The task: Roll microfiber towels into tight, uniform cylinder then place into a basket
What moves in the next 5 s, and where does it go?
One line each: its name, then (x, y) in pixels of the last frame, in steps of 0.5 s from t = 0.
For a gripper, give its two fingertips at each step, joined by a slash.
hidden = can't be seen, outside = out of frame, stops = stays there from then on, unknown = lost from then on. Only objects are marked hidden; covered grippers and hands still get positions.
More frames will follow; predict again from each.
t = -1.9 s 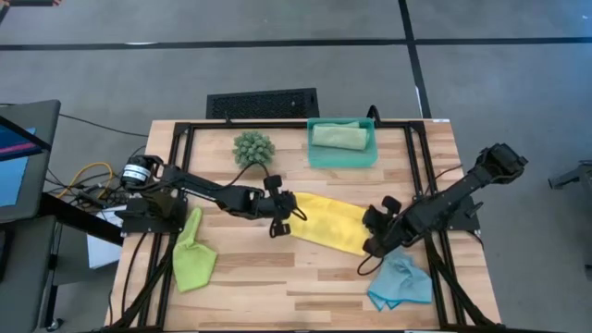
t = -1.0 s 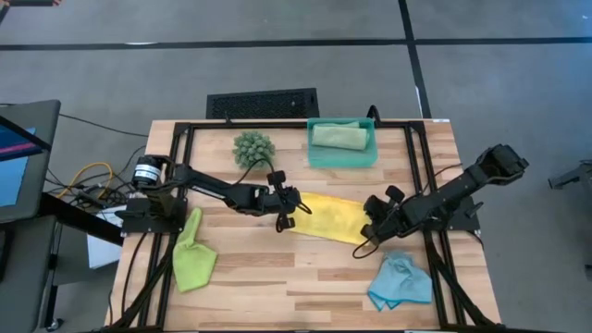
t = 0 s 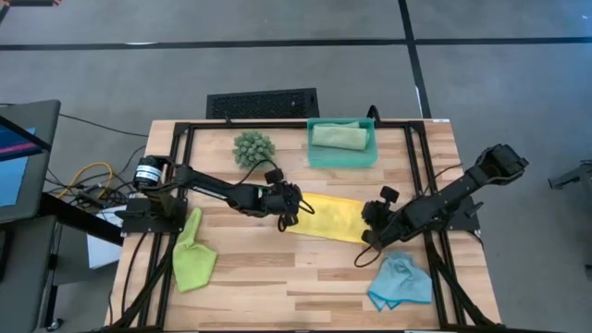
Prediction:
robot's left gripper: (293, 188)/(296, 196) (292, 193)/(293, 198) (295, 194)/(296, 199) (295, 198)/(296, 202) (295, 198)/(296, 203) (297, 201)/(298, 205) (298, 213)/(298, 218) (288, 210)/(288, 215) (290, 200)/(291, 205) (287, 212)/(287, 217) (281, 194)/(281, 198)
robot's right gripper: (363, 211)/(365, 206) (362, 205)/(362, 204) (359, 211)/(360, 210) (374, 206)/(375, 205) (369, 211)/(370, 210) (371, 209)/(371, 208) (361, 216)/(361, 215) (364, 217)/(364, 216) (359, 218)/(359, 217) (361, 231)/(361, 230) (352, 245)/(352, 244)

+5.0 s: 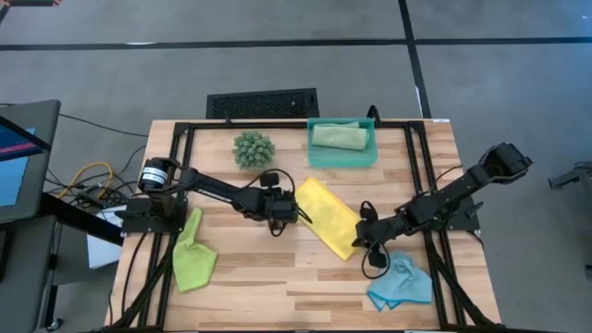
yellow microfiber towel: (329, 217) (330, 217) (330, 217) (331, 216) (326, 222) (323, 222) (322, 228) (322, 237) (322, 239) (322, 239) (322, 232)
robot's left gripper: (281, 194)/(281, 198) (297, 210)/(297, 215) (293, 209)/(293, 214) (286, 191)/(287, 196) (302, 210)/(302, 215) (296, 201)/(297, 206) (293, 201)/(293, 205) (288, 189)/(289, 193) (298, 199)/(299, 204) (295, 184)/(296, 189) (304, 212)/(304, 217)
robot's right gripper: (352, 245)/(352, 244) (364, 230)/(364, 229) (360, 241)/(360, 240) (346, 253)/(345, 252) (330, 263)/(329, 263) (323, 265)/(323, 264) (337, 247)/(337, 246) (335, 269)/(335, 268) (334, 263)/(333, 261) (323, 256)/(321, 249) (329, 276)/(325, 269)

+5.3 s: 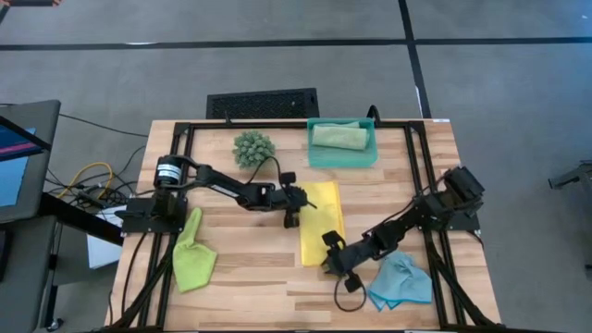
robot's left gripper: (303, 195)/(303, 200) (306, 199)/(306, 204) (314, 229)/(312, 233) (316, 237)/(314, 241) (314, 248)/(311, 252) (315, 251)/(312, 255) (319, 252)/(314, 261) (318, 262)/(310, 272) (310, 253)/(303, 262) (309, 253)/(305, 263) (310, 252)/(308, 257)
robot's right gripper: (324, 271)/(320, 264) (322, 260)/(319, 249) (322, 252)/(321, 249) (323, 252)/(323, 251) (324, 260)/(323, 259) (329, 270)/(325, 261) (327, 267)/(323, 257) (324, 257)/(324, 256) (322, 252)/(322, 251) stops

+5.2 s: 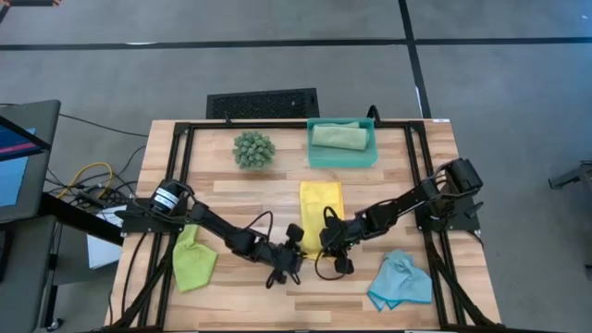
robot's left gripper: (307, 255)/(307, 256) (303, 261)/(303, 261) (306, 259)/(304, 265) (306, 258)/(301, 269) (307, 250)/(303, 261) (308, 248)/(304, 259) (308, 244)/(304, 255) (299, 229)/(296, 240) (307, 228)/(305, 239) (304, 222)/(302, 233) (307, 229)/(305, 240)
robot's right gripper: (323, 258)/(322, 254) (331, 264)/(328, 254) (336, 264)/(333, 258) (339, 261)/(338, 261) (343, 259)/(342, 258) (348, 261)/(348, 261) (350, 263)/(348, 259) (351, 272)/(347, 263) (343, 266)/(341, 261) (351, 272)/(349, 268) (338, 262)/(336, 257)

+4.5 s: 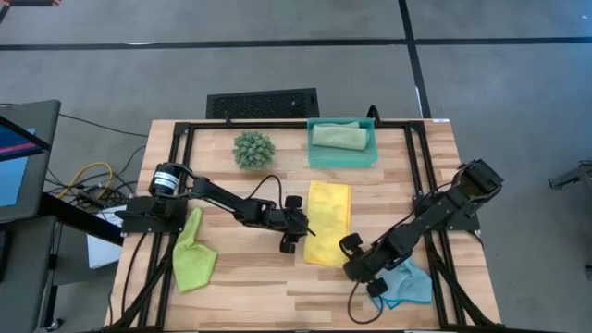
yellow microfiber towel: (327, 224) (324, 225) (323, 223) (317, 226) (313, 230) (312, 232) (312, 232) (311, 233) (310, 234) (308, 242) (308, 242)
robot's left gripper: (304, 222)/(302, 233) (307, 229)/(305, 240) (306, 227)/(304, 238) (302, 227)/(300, 238) (304, 233)/(301, 244) (304, 228)/(301, 239) (303, 208)/(304, 219) (294, 212)/(295, 223) (301, 267)/(298, 277) (294, 284)/(292, 289) (298, 277)/(296, 282)
robot's right gripper: (351, 272)/(349, 268) (338, 262)/(336, 257) (330, 247)/(329, 243) (336, 217)/(337, 213) (331, 211)/(332, 207) (326, 237)/(326, 233) (320, 240)/(320, 230) (322, 225)/(324, 217) (317, 246)/(317, 240) (317, 239)/(318, 235) (321, 277)/(319, 268)

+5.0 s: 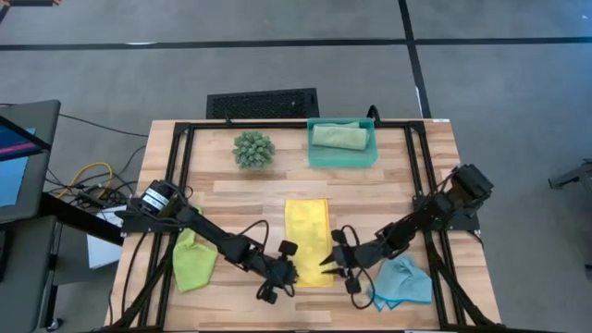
yellow microfiber towel: (308, 242) (308, 242) (306, 232) (306, 231) (306, 230) (304, 225) stops
robot's left gripper: (298, 278)/(296, 282) (302, 259)/(302, 263) (294, 227)/(296, 231) (300, 235)/(300, 239) (305, 263)/(304, 268) (299, 263)/(294, 278) (296, 254)/(295, 267) (294, 257)/(295, 263) (293, 264)/(293, 264) (293, 258)/(293, 258) (290, 256)/(290, 256)
robot's right gripper: (322, 275)/(319, 266) (318, 296)/(313, 284) (321, 273)/(319, 264) (311, 271)/(309, 264) (313, 268)/(313, 268) (310, 259)/(310, 259) (307, 259)/(307, 258) (308, 263)/(308, 259) (313, 275)/(310, 263) (316, 273)/(314, 263) (319, 265)/(317, 255)

